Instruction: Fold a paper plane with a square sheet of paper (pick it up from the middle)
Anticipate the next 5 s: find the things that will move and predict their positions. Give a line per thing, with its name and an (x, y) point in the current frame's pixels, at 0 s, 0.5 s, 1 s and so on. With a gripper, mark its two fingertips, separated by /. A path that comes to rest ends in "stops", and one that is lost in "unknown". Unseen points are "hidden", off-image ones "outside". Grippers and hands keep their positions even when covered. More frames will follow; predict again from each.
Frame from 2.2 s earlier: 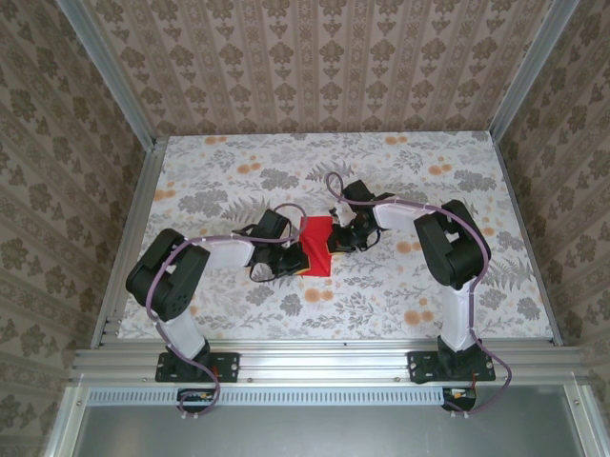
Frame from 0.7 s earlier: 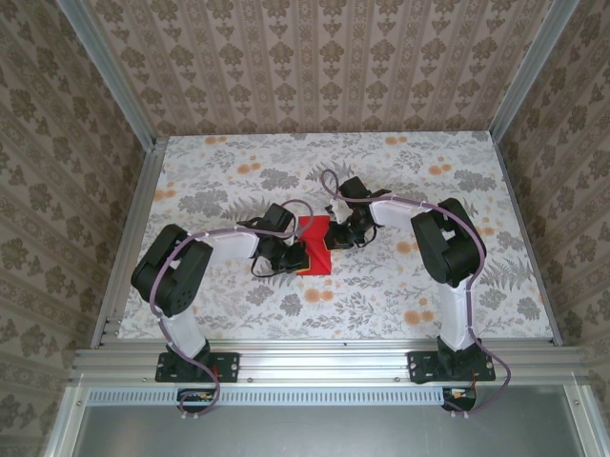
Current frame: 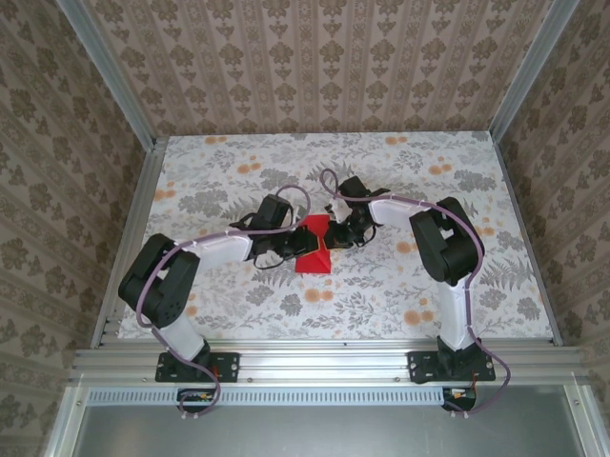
robot's left gripper: (316, 249)/(318, 248) (319, 250)/(320, 249) (315, 253)/(316, 253) (314, 254)/(314, 254) (312, 255)/(313, 255) (316, 255)/(317, 254) (315, 255)/(318, 254) (309, 261)/(316, 258) (308, 262)/(313, 260) (313, 256)/(316, 254) (317, 252)/(317, 252)

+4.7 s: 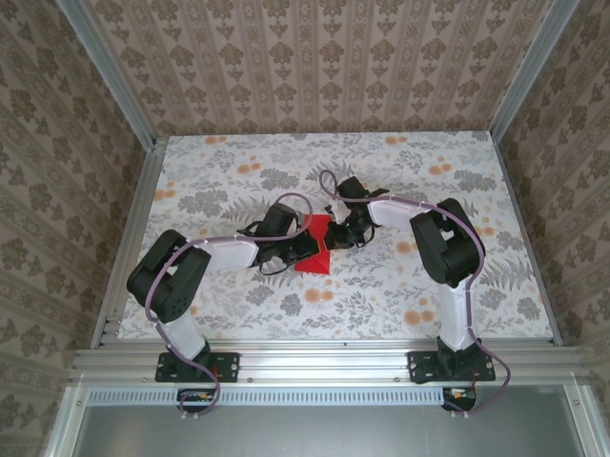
robot's left gripper: (317, 251)/(318, 251) (316, 255)/(316, 255) (315, 256)/(316, 256) (315, 256)/(316, 256) (315, 256)/(316, 256) (315, 256)/(316, 256) (316, 257)/(317, 257) (317, 257)/(317, 256) (316, 256)/(316, 256) (306, 248)/(306, 248) (290, 235)/(290, 235)
robot's right gripper: (328, 248)/(330, 248) (328, 248)/(330, 248) (325, 247)/(330, 247) (328, 246)/(329, 246) (322, 268)/(322, 268) (324, 272)/(324, 272) (330, 274)/(331, 274) (322, 268)/(323, 268) (325, 270)/(326, 270) stops

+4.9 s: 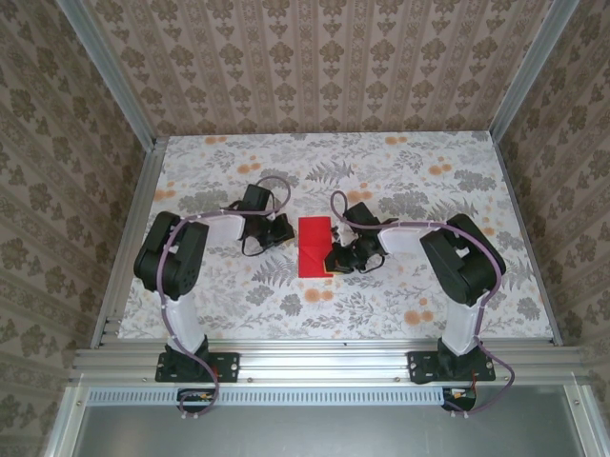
robot's left gripper: (292, 238)/(293, 238) (310, 245)/(311, 245) (307, 253)/(308, 253) (308, 254)/(308, 253) (309, 252)/(310, 252) (310, 251)/(310, 251) (310, 252)/(311, 252) (309, 251)/(310, 251) (309, 251)/(309, 251) (308, 251)/(309, 251) (302, 245)/(310, 241)
robot's right gripper: (326, 272)/(327, 272) (328, 275)/(328, 275) (328, 275)/(328, 275) (318, 266)/(318, 266) (315, 264)/(315, 264) (315, 262)/(316, 263) (338, 272)/(338, 272) (324, 252)/(325, 253) (325, 258)/(326, 258) (346, 270)/(347, 270) (335, 244)/(344, 246)

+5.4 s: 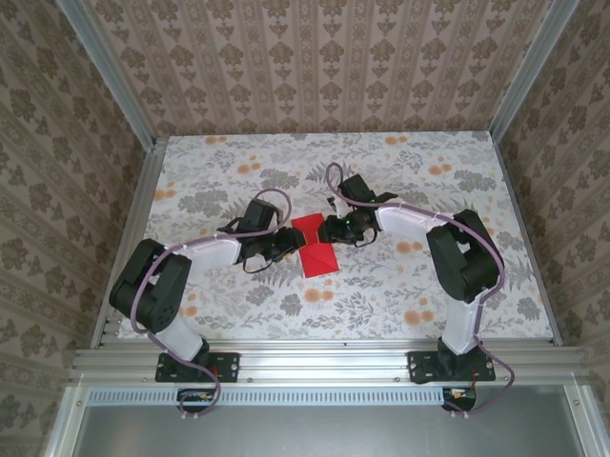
red folded paper sheet: (315, 245) (315, 245) (315, 245) (315, 245) (310, 243) (296, 238) (226, 236) (259, 238) (293, 240) (309, 240) (314, 240)
robot's left gripper: (293, 250)/(303, 243) (298, 251)/(308, 245) (304, 253)/(313, 246) (307, 247)/(315, 242) (309, 245)/(310, 245) (289, 237)/(290, 237) (238, 222)/(238, 222) (263, 223)/(263, 223) (305, 241)/(306, 242) (329, 234)/(344, 239) (289, 234)/(305, 230)
robot's right gripper: (321, 239)/(331, 240) (326, 242)/(329, 242) (330, 243)/(332, 243) (330, 243)/(332, 243) (326, 240)/(335, 242) (344, 216)/(366, 222) (351, 213)/(376, 219) (362, 211)/(387, 220) (379, 210)/(404, 222) (381, 216)/(405, 230) (337, 239)/(358, 250)

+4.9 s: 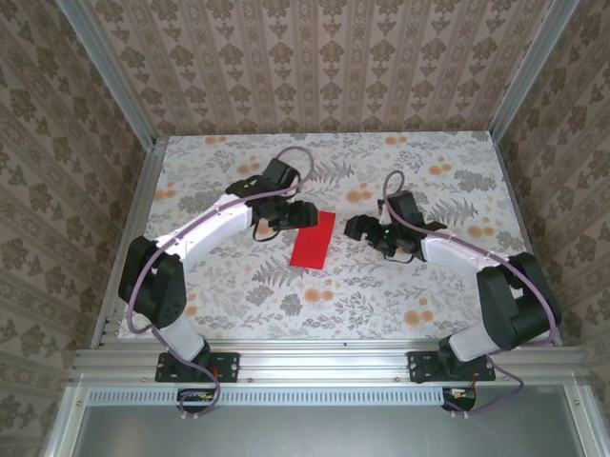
red folded paper sheet: (314, 240) (314, 240) (314, 240) (316, 239) (316, 241) (319, 243) (322, 246) (326, 248) stops
robot's left gripper: (295, 224)/(314, 222) (284, 253)/(298, 248) (295, 263)/(306, 259) (293, 255)/(305, 250) (293, 251)/(301, 247) (306, 243)/(311, 240) (310, 246)/(313, 244) (310, 247)/(313, 246) (312, 247)/(314, 246) (312, 247)/(315, 246) (315, 237)/(318, 236)
robot's right gripper: (347, 231)/(368, 243) (321, 252)/(341, 264) (320, 251)/(340, 262) (320, 253)/(334, 263) (325, 261)/(328, 263) (337, 273)/(337, 273) (339, 267)/(342, 269) (340, 271)/(344, 275) (338, 268)/(339, 268) (325, 257)/(326, 257) (326, 258)/(326, 258)

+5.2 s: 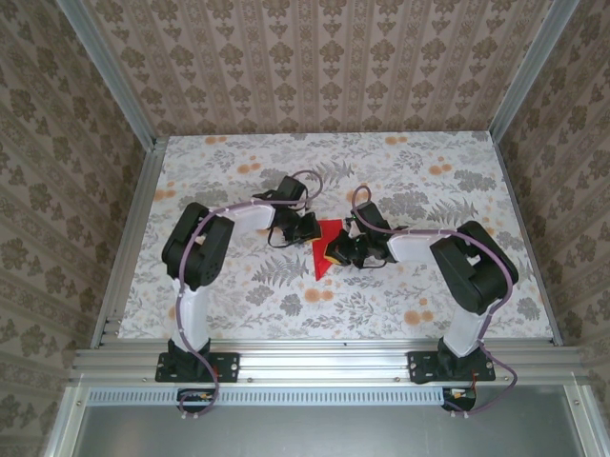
robot's left gripper: (316, 239)/(318, 238) (316, 238)/(318, 238) (316, 238)/(318, 238) (316, 238)/(318, 238) (316, 239)/(318, 238) (316, 239)/(318, 238) (316, 239)/(318, 238) (314, 237)/(316, 237) (309, 242)/(311, 241) (314, 252)/(315, 251) (313, 254)/(314, 253)

